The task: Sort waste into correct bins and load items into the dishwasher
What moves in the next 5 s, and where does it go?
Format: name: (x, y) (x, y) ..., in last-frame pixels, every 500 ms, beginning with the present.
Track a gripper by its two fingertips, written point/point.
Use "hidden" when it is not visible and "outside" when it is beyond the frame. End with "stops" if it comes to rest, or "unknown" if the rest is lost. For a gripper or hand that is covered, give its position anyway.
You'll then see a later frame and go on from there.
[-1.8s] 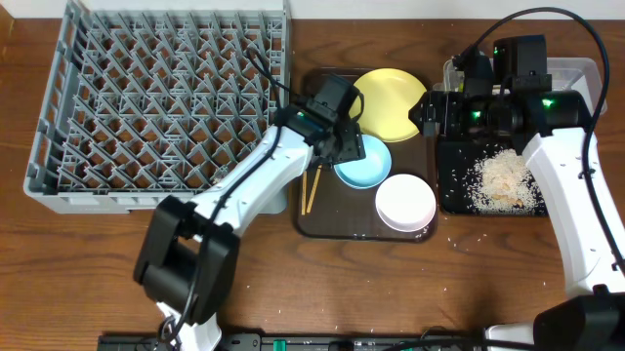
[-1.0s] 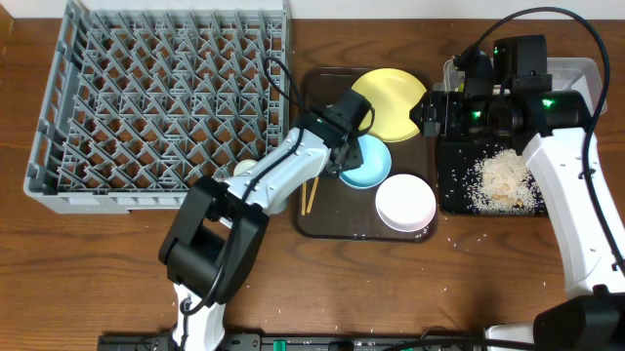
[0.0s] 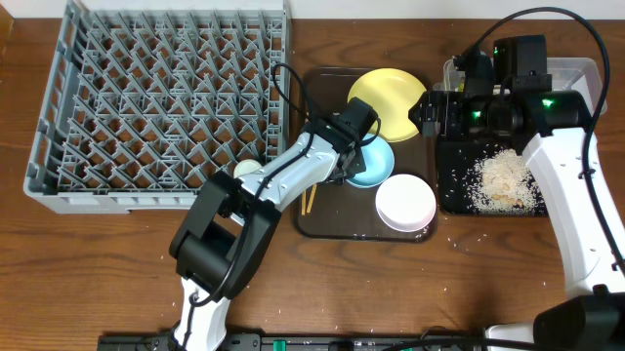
light blue bowl: (367, 161) hidden hidden hidden hidden (240, 103) (250, 118) (252, 128) stops
robot's left gripper: (342, 166)/(343, 166) (326, 145)/(328, 145) (263, 104)/(265, 105) (214, 86)/(215, 86) (216, 93)/(216, 94) (227, 99)/(228, 99) (235, 100)/(250, 107) (257, 103)/(286, 112) (299, 112)/(335, 110) (344, 177)/(380, 177) (339, 189)/(382, 188)

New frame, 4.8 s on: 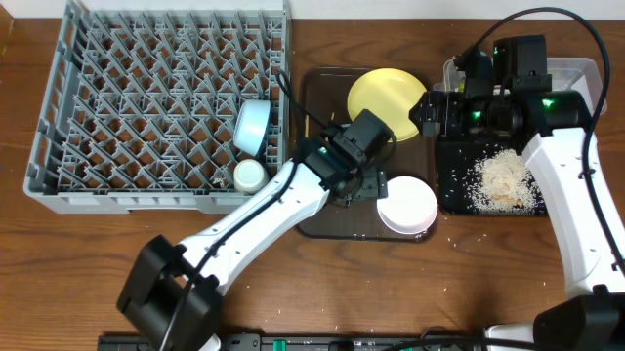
pale pink bowl: (407, 205) (407, 205) (406, 204) (400, 200) (394, 197) (385, 189) (339, 137) (282, 88) (225, 41) (232, 52) (240, 58)
robot's left gripper: (341, 183)/(381, 182) (345, 188)/(387, 188) (358, 197)/(394, 199) (363, 199)/(389, 201) (369, 201)/(374, 201) (360, 196)/(361, 196) (303, 118)/(304, 119) (200, 5)/(202, 5) (194, 26)/(195, 27) (217, 48)/(218, 48) (218, 52)/(219, 53)
robot's right gripper: (412, 114)/(457, 117) (475, 89)/(518, 107) (522, 86)/(564, 112) stops

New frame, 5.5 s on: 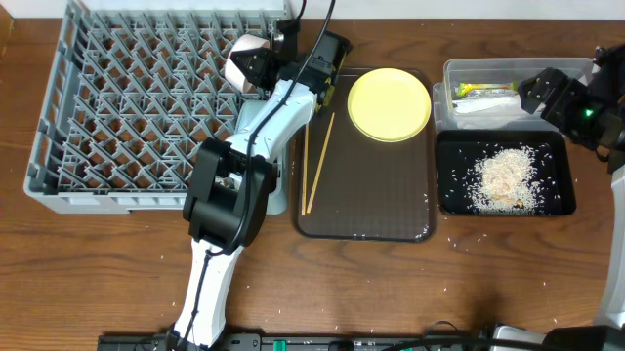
pale pink bowl: (247, 63) (244, 51) (237, 51) (243, 61) (253, 69) (257, 83) stops
yellow plate: (389, 104) (389, 104) (389, 104) (389, 104) (389, 104) (389, 104) (389, 104) (389, 104) (389, 104) (387, 109) (384, 121)
robot's left gripper: (234, 57)/(235, 58) (231, 45)/(232, 45) (215, 43)/(216, 43) (222, 59)/(223, 59) (246, 60)/(259, 64) (249, 59)/(270, 67) (275, 43)/(309, 55) (358, 108)/(380, 108) (358, 126)/(375, 121) (356, 130)/(371, 125) (339, 152)/(352, 149)

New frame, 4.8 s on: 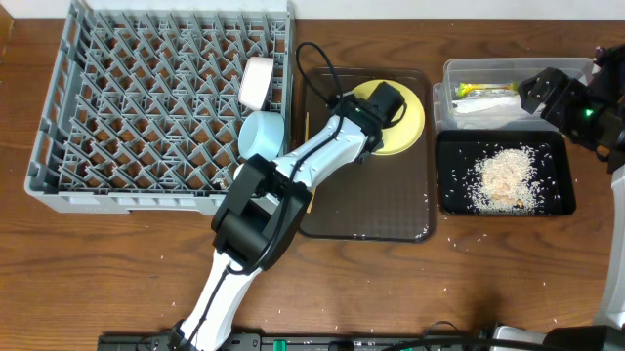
yellow plate: (384, 117) (384, 126) (385, 136) (383, 139) (382, 139) (384, 138) (385, 135) (387, 132) (386, 136) (386, 142) (386, 144)
robot's left gripper: (346, 144)/(359, 140) (342, 149)/(354, 146) (346, 142)/(348, 142) (344, 122)/(346, 122) (332, 147)/(349, 143) (337, 152)/(362, 141) (338, 153)/(359, 143) (349, 143)/(351, 142) (346, 141)/(348, 140) (345, 130)/(347, 130) (346, 141)/(358, 140)

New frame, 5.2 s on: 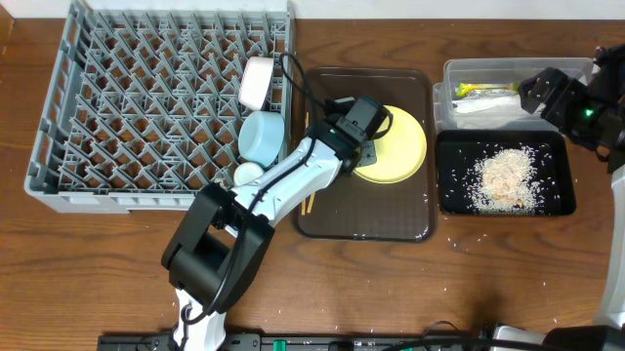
yellow plate: (386, 144) (386, 144) (387, 143) (395, 138) (396, 124) (382, 104) (322, 71) (242, 62) (212, 69) (196, 80) (182, 110)
robot's left gripper: (346, 150)/(362, 147) (340, 147)/(362, 140) (344, 145)/(367, 137) (354, 137)/(363, 133) (354, 135)/(356, 135) (352, 106)/(353, 106) (277, 69)/(279, 68) (185, 62)/(187, 62) (143, 64)/(145, 63) (144, 72)/(146, 72) (142, 81)/(153, 82)

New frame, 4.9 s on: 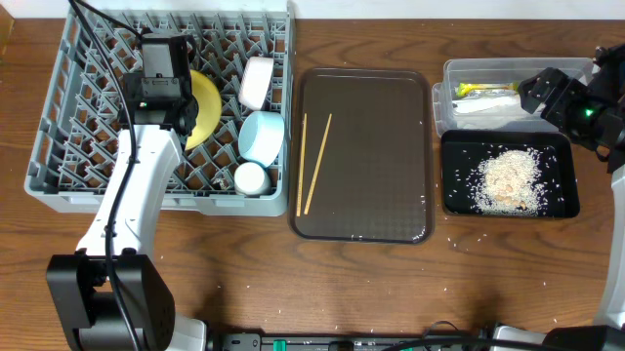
yellow plate: (186, 109) (168, 112) (166, 113) (166, 113) (166, 113) (166, 111) (168, 102) (176, 98) (198, 98) (201, 102) (206, 101)
robot's left gripper: (143, 82)/(150, 82) (187, 80)/(197, 81) (219, 95)/(221, 95) (214, 93)/(216, 92) (211, 97)/(213, 97) (208, 97)/(210, 97) (212, 107)/(214, 106) (213, 108)/(215, 108) (218, 119)/(219, 118) (218, 116)/(220, 116) (224, 97)/(226, 97)

